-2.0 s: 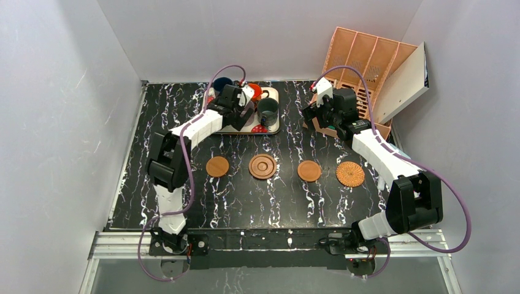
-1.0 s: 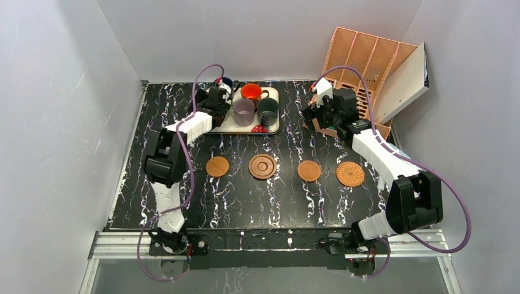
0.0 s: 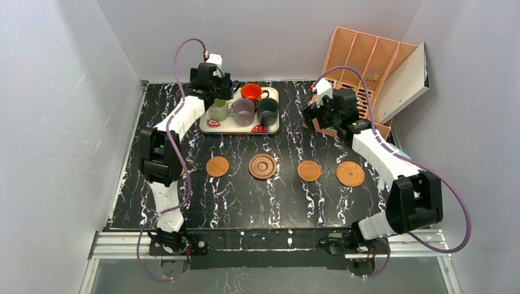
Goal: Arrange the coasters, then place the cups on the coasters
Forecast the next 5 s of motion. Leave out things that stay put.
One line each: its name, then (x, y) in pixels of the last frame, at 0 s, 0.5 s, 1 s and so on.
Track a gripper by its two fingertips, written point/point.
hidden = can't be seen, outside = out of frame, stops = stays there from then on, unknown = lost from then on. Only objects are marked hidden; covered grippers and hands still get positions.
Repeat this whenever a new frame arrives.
light green mug: (219, 110) (220, 110) (219, 110) hidden hidden (217, 104) hidden hidden (212, 98) (212, 98) hidden
robot's left gripper: (199, 89)/(222, 92) (206, 99)/(227, 103) (205, 94)/(226, 97) (203, 104)/(224, 110) (196, 104)/(216, 109) (188, 103)/(208, 108) (201, 82)/(223, 85) (213, 93)/(234, 97) (211, 92)/(232, 96) (210, 92)/(230, 96) (206, 99)/(227, 104)

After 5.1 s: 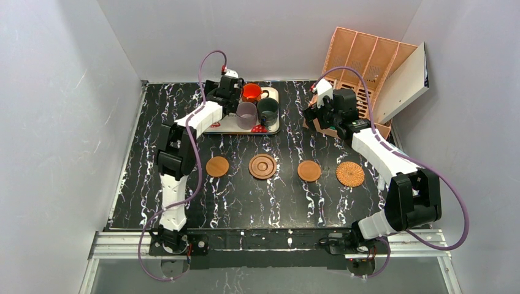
light green mug: hidden hidden (213, 98) (213, 98) (213, 98) (213, 98) (212, 98) (213, 96) (248, 100) (292, 143) hidden
robot's left gripper: (205, 101)/(225, 106) (191, 106)/(212, 110) (191, 102)/(213, 105) (190, 101)/(211, 103) (197, 104)/(214, 106) (201, 107)/(214, 108) (208, 107)/(210, 107) (200, 101)/(203, 101) (246, 110)/(249, 111) (281, 149)/(283, 150) (281, 147)/(283, 148)
robot's right gripper: (307, 122)/(326, 111) (307, 122)/(326, 111) (307, 122)/(326, 111) (307, 122)/(326, 111) (307, 122)/(327, 111) (307, 122)/(326, 111) (308, 122)/(327, 111) (309, 121)/(328, 111) (321, 112)/(343, 104) stops

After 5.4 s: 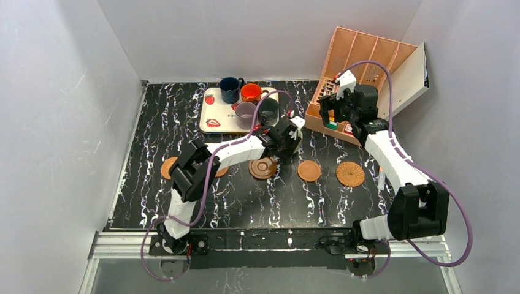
robot's left gripper: (282, 150)/(289, 155) (280, 152)/(296, 162) (259, 117)/(280, 128) (178, 124)/(203, 126) (167, 140)/(190, 138) stops
robot's right gripper: (321, 111)/(342, 103) (320, 111)/(341, 103) (312, 120)/(331, 112) (279, 136)/(296, 123) (276, 139)/(293, 123) (280, 143)/(295, 127) (289, 146)/(305, 131) (293, 149)/(309, 137) (295, 147)/(306, 139) (297, 147)/(305, 141) (298, 148)/(301, 146)

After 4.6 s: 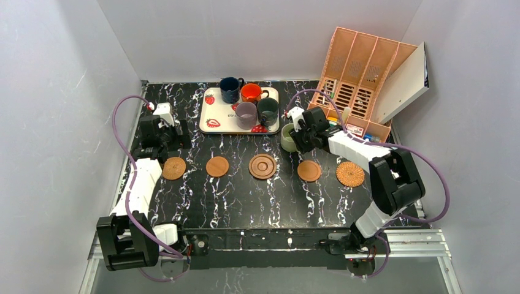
light green mug: (291, 138) (290, 139) (310, 142) (339, 146) (355, 151) (359, 154) (357, 160) (357, 164) stops
robot's left gripper: (167, 140)/(190, 138) (167, 140)/(190, 137) (167, 140)/(191, 137) (170, 153)/(193, 153) (165, 152)/(188, 151) stops
robot's right gripper: (297, 148)/(303, 144) (298, 148)/(301, 146) (311, 137)/(314, 135) (358, 139)/(361, 137) (358, 163)/(361, 162) (365, 166)/(368, 164) (364, 171)/(367, 170) (364, 175)/(367, 174) stops

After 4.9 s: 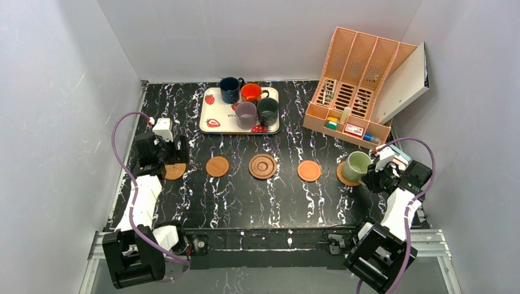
robot's right gripper: (362, 177)/(365, 176) (362, 177)/(365, 176) (358, 178)/(366, 174) (357, 176)/(376, 167) (369, 158)/(390, 150) (331, 148)/(348, 136) (299, 146)/(312, 129) (282, 124)/(296, 108) (270, 107)/(290, 97) (264, 105)/(285, 99) (262, 112)/(282, 108)

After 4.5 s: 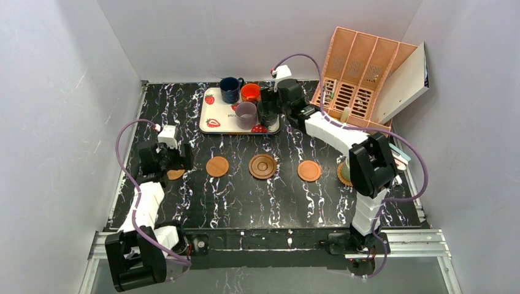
robot's right gripper: (264, 104)/(285, 98) (262, 112)/(282, 108) (262, 116)/(282, 112) (264, 116)/(284, 111) (266, 118)/(283, 114) (267, 119)/(280, 115) (268, 120)/(278, 117) (271, 120)/(275, 119) stops

